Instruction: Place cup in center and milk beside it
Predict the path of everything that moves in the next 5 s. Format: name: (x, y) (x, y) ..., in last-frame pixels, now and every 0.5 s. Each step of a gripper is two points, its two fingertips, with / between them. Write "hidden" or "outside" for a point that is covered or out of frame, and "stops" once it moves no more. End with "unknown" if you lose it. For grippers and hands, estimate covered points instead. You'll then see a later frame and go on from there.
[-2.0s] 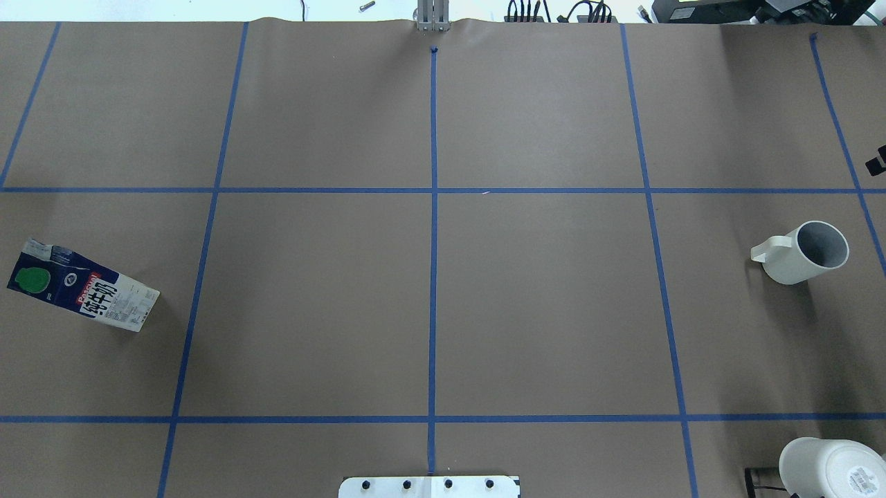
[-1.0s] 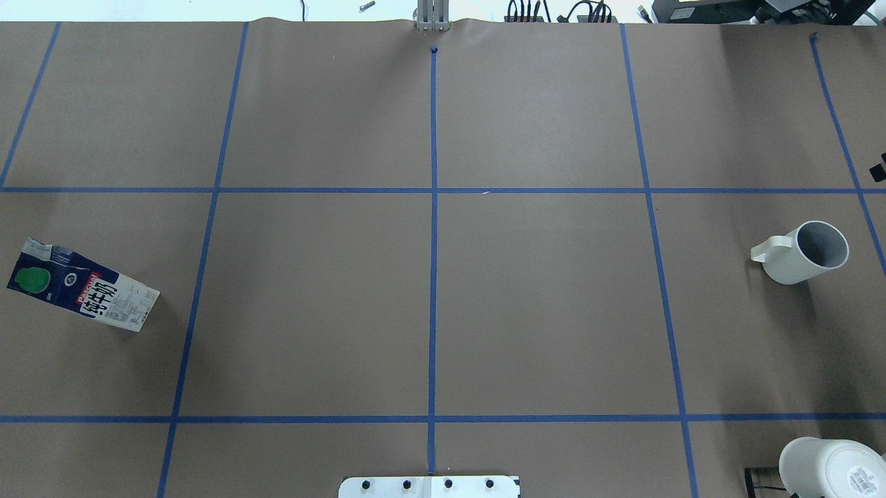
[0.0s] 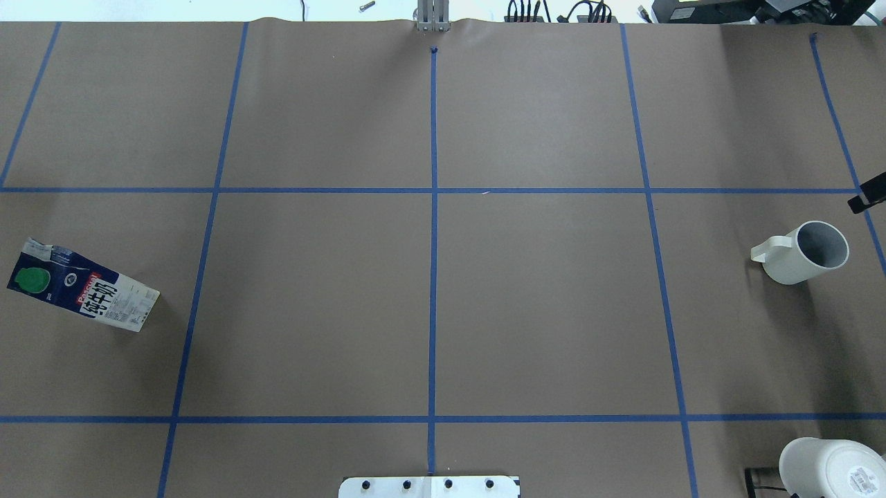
white mug: (803, 253) (803, 253) (803, 253) (803, 253) (795, 245) (723, 222) (590, 198) (474, 190) (446, 194) (441, 201) (435, 200)
robot's right gripper: (854, 206)/outside (830, 230)/(879, 222) (824, 242)/(872, 233) (817, 248)/(856, 239) (822, 241)/(829, 240) (784, 212)/(786, 212) (612, 186)/(614, 185) (496, 179)/(498, 178) (469, 184)/(472, 183) (463, 188)/(465, 187) (459, 186)/(461, 185)

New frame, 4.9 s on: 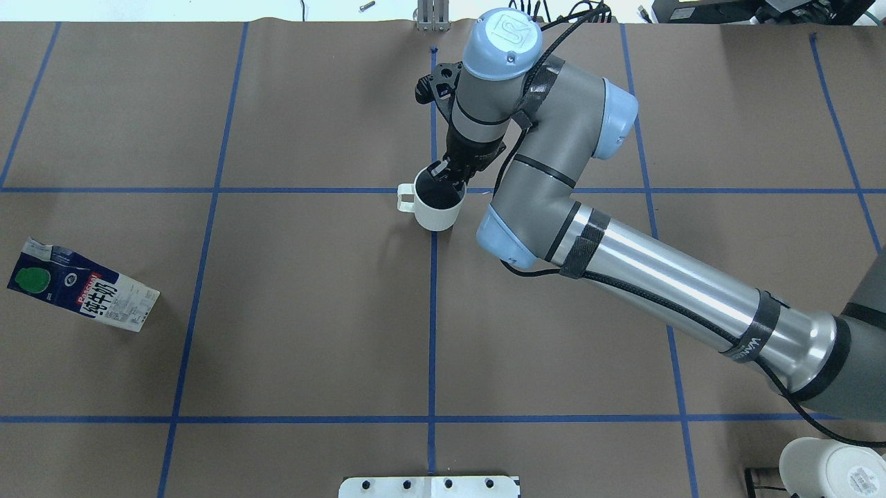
robot's left gripper: outside outside outside outside outside/(32, 221) (8, 229)/(67, 248) (14, 230)/(73, 248) (19, 230)/(77, 248) (24, 233)/(81, 248) (32, 234)/(89, 247) (31, 237)/(89, 249)
robot's right gripper: (459, 186)/(461, 185) (459, 188)/(462, 187) (441, 184)/(471, 169) (484, 135)/(530, 117) (584, 147)/(629, 132) (642, 161)/(689, 149) (649, 165)/(695, 154) stops

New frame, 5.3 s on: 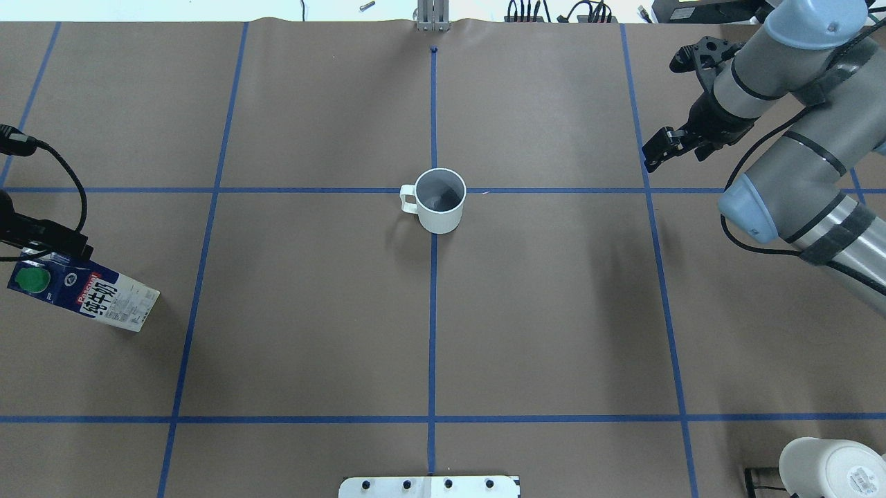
blue and white milk carton: (83, 286) (83, 286) (83, 286) (84, 286) (92, 279) (149, 248) (250, 211) (326, 183) (371, 163) (378, 158) (377, 153)
robot's left gripper: (31, 242)/(89, 254) (40, 258)/(96, 267) (40, 262)/(97, 270) (41, 263)/(95, 270) (51, 263)/(95, 268) (109, 226)/(155, 224) (229, 194)/(275, 187) (313, 159)/(357, 152) (348, 143)/(389, 137) stops
robot's right gripper: (650, 167)/(696, 156) (664, 163)/(712, 153) (672, 160)/(719, 150) (680, 157)/(729, 148) (696, 148)/(744, 139) (803, 139)/(852, 128) outside outside stops

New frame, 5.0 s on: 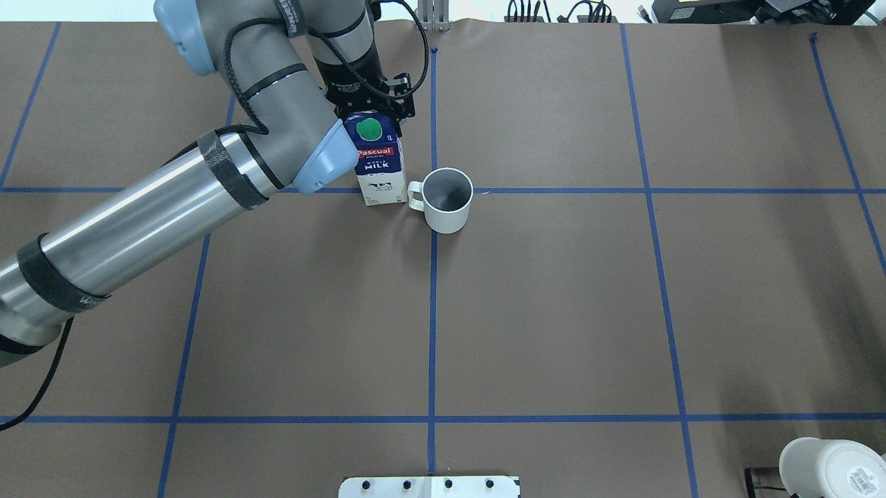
robot's left gripper: (351, 138)/(395, 133) (339, 118)/(396, 110) (245, 114)/(307, 104) (104, 134)/(168, 134) outside/(12, 155) outside outside outside stops

